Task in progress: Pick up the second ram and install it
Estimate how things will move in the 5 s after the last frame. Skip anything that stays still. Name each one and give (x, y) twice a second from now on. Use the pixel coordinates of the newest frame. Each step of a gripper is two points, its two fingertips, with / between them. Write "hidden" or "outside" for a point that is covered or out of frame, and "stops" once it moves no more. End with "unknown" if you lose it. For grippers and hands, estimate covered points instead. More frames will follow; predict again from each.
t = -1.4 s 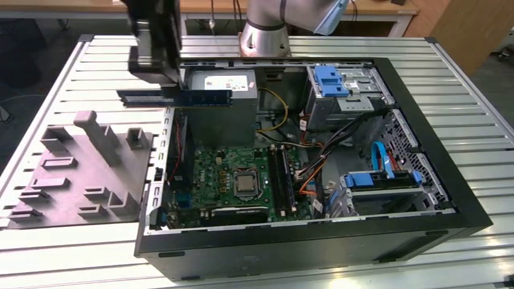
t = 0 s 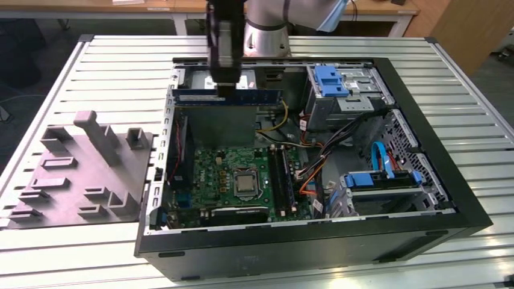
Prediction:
blue RAM stick: (227, 97) (239, 98) (250, 99) (256, 103) (258, 108) (260, 113) (259, 117) (259, 122) (259, 127) (259, 130) (261, 133)
gripper: (227, 101)/(227, 102) (245, 101)/(245, 101) (255, 101)/(255, 102) (256, 106)/(256, 107) (259, 111)/(260, 112) (261, 116)/(261, 117) (261, 120)/(261, 121) (261, 125)/(261, 126) (261, 129)/(261, 130) (260, 134)/(260, 134) (261, 137)/(261, 138)

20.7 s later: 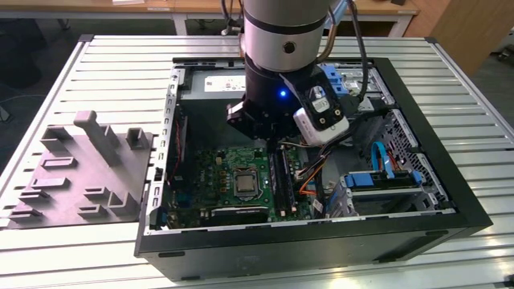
blue RAM stick: (275, 155) (275, 157) (276, 157) (277, 158) (279, 161) (279, 162) (279, 164) (279, 166) (281, 167) stops
gripper: (273, 153)/(272, 153) (273, 154)/(272, 154) (273, 154)/(272, 154) (275, 155)/(274, 155) (277, 157)/(277, 158) (278, 160)/(277, 160) (278, 162)/(277, 162) (278, 164)/(277, 164) (279, 166)/(278, 166) (282, 166)/(281, 166) (284, 166)/(283, 166)

